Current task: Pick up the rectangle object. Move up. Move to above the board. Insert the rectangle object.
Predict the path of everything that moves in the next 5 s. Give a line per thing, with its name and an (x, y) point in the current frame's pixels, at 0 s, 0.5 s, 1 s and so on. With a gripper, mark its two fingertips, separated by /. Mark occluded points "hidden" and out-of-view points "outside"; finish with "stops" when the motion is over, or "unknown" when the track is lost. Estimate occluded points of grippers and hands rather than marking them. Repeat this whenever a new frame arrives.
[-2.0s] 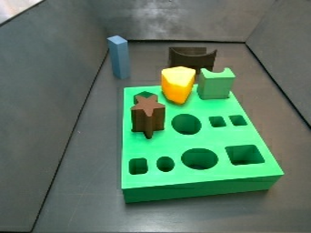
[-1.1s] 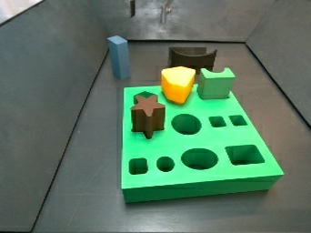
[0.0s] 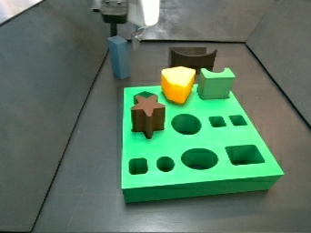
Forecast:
blue rectangular block: (119, 57) (119, 57) (118, 57) (118, 56) (118, 53) (117, 37) (117, 15) hidden hidden hidden hidden
gripper: (135, 48)/(116, 38) (128, 55)/(113, 43) (124, 54)/(118, 49) (124, 55)/(117, 50) (125, 53)/(118, 48) (122, 36)/(115, 31) (122, 11)/(114, 7) outside outside outside outside

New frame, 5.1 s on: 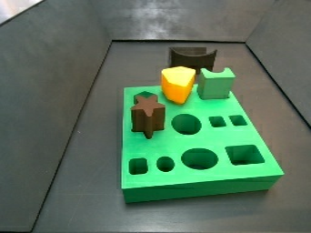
blue rectangular block: hidden hidden (150, 0) (172, 4) (203, 20) (229, 36) (248, 45) (260, 52) (267, 65) (271, 83) (273, 101)
gripper: outside outside outside outside outside (246, 16)/(208, 18) (259, 35)/(222, 39) (273, 39)/(237, 43) (278, 54)/(244, 58) (280, 77)/(250, 82) (283, 95)/(254, 100)

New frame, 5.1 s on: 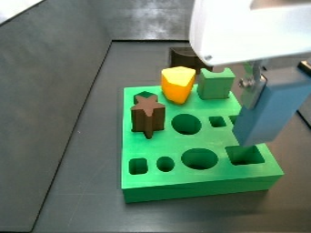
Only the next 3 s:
blue rectangular block: (274, 105) (278, 114) (275, 118) (270, 126) (262, 132) (257, 140) (252, 144)
gripper: (284, 98)/(256, 103) (289, 108)/(262, 113) (284, 111)/(257, 116) (281, 120)/(253, 124) (274, 126)/(247, 129) (270, 136)/(243, 139) (260, 141)/(235, 142)

